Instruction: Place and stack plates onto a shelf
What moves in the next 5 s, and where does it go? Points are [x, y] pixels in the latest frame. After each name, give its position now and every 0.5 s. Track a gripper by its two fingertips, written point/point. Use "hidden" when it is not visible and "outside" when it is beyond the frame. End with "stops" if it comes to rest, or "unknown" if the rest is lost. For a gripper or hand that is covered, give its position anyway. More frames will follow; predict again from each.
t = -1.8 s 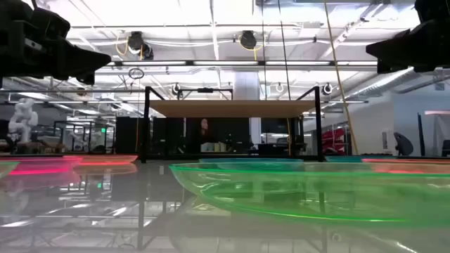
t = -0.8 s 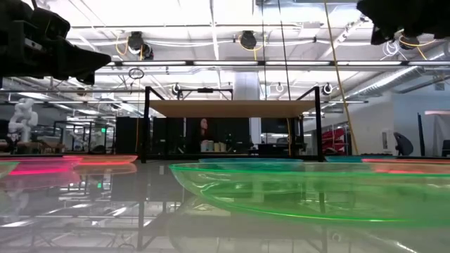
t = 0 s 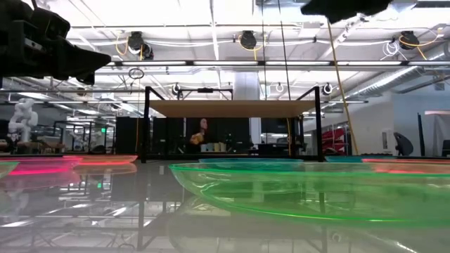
translucent blue plate: [251, 165] [251, 165] [251, 165] [251, 165] [251, 165] [259, 165] [253, 111] [244, 62] [253, 78] [263, 94] [267, 100]
robot's right gripper: [306, 17]/[306, 17] [303, 80]/[303, 80] [307, 125]/[301, 123] [302, 149]/[290, 143] [302, 168]/[291, 158] [299, 166]/[294, 161] [279, 139]/[279, 138] [255, 25]/[255, 25] [263, 75]/[263, 75] [259, 95]/[259, 95] [256, 73]/[258, 71]

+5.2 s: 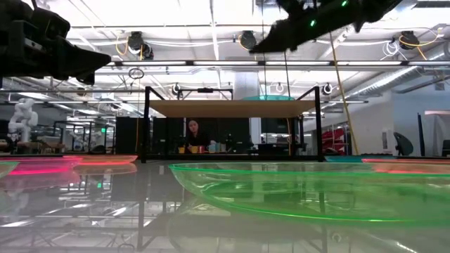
translucent green plate: [6, 169] [6, 169] [6, 169] [6, 169] [6, 169] [6, 169] [8, 171] [2, 169] [44, 91] [204, 53] [248, 46]
robot's left gripper: [110, 60]/[109, 60] [110, 54]/[109, 54] [104, 19]/[103, 17] [95, 24]/[93, 23] [83, 36]/[80, 34] [55, 156]/outside [36, 186]/outside outside [103, 61]/[103, 61] [199, 32]/[199, 32] [227, 45]/[227, 45]
robot's right gripper: [254, 49]/[256, 49] [269, 18]/[265, 21] [283, 35]/[278, 39] [285, 31]/[281, 35] [285, 31]/[281, 35] [289, 32]/[284, 37] [289, 32]/[284, 37] [289, 33]/[284, 37] [287, 39]/[283, 42] [285, 44]/[282, 46] [287, 19]/[285, 22]

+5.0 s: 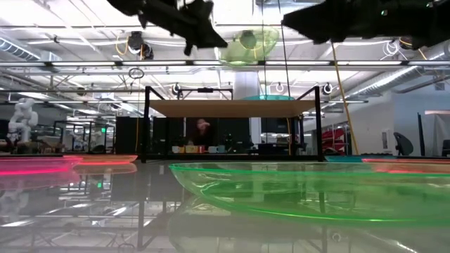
translucent green plate: [248, 46] [267, 74] [266, 88] [267, 98] stops
robot's left gripper: [227, 45]/[227, 45] [245, 69]/[245, 69] [242, 79]/[244, 77] [229, 37]/[232, 31] outside [164, 17]/[164, 11] [162, 25]/[161, 18] [162, 27]/[162, 20] [162, 32]/[162, 25] stops
robot's right gripper: [287, 19]/[285, 22] outside outside [303, 28]/[303, 29] [342, 89]/[343, 87] [353, 128]/[353, 124] [368, 157]/[368, 152] [368, 157]/[368, 156] [344, 119]/[344, 119] [347, 133]/[348, 129] [356, 155]/[357, 149]

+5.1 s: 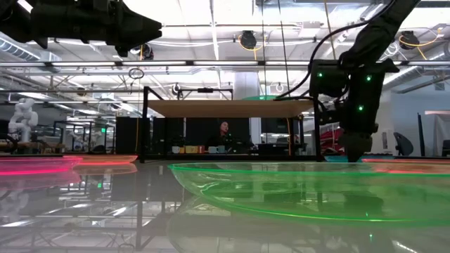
translucent blue plate: [351, 160] [356, 144] [361, 129] [350, 97] [305, 82] [272, 89] [266, 97] stops
robot's left gripper: [162, 33]/[161, 25] [162, 33]/[161, 26] [162, 33]/[161, 26] [162, 33]/[161, 26] [162, 33]/[161, 26] [162, 34]/[161, 27] [162, 34]/[161, 27] [160, 30]/[154, 23] [160, 72]/[128, 85] [189, 157]/[142, 185] [206, 159]/[173, 182]
robot's right gripper: [357, 156]/[357, 151] [361, 149]/[361, 149] [355, 113]/[355, 113] [336, 77]/[336, 77] [292, 56]/[292, 56] [261, 87]/[261, 87] [252, 87]/[253, 87] [254, 66]/[258, 66] outside outside outside

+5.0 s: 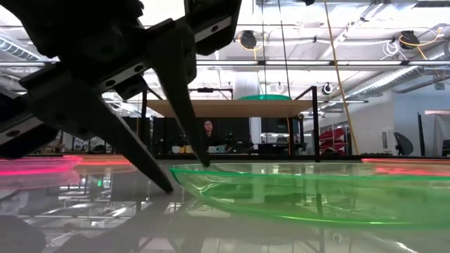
translucent green plate: [328, 194] [337, 121] [292, 78] [267, 59] [267, 93] [262, 97] stops
robot's left gripper: [206, 159]/[173, 182] [213, 140]/[212, 141] [247, 31]/[247, 31] [255, 61]/[255, 61] [251, 90]/[250, 92] [247, 91]/[244, 96] [234, 9]/[234, 13] outside [170, 15]/[170, 9] [166, 22]/[165, 15] [166, 25]/[165, 18]
robot's right gripper: outside outside outside outside outside outside outside [322, 16]/[319, 20] [344, 60]/[338, 65] [360, 126]/[357, 127] [377, 150]/[373, 150]

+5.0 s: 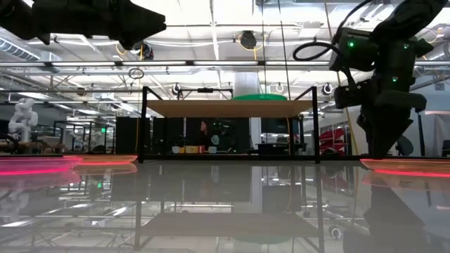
translucent orange plate: [416, 167] [407, 167] [376, 167] [376, 167] [376, 167] [340, 126] [305, 85] [267, 63] [227, 67] [202, 73] [200, 84]
robot's left gripper: [166, 25]/[165, 18] [166, 25]/[165, 17] [166, 25]/[165, 18] [166, 25]/[165, 18] [166, 26]/[165, 19] [166, 27]/[165, 20] [166, 27]/[165, 20] outside outside stops
robot's right gripper: [377, 150]/[373, 150] [377, 150]/[375, 150] [376, 146]/[376, 146] [364, 133]/[363, 134] [367, 151]/[365, 152] [364, 156]/[364, 156] [345, 127]/[345, 127] [274, 44]/[274, 44] [240, 62]/[240, 62] [229, 81]/[229, 81] [226, 92]/[226, 92]

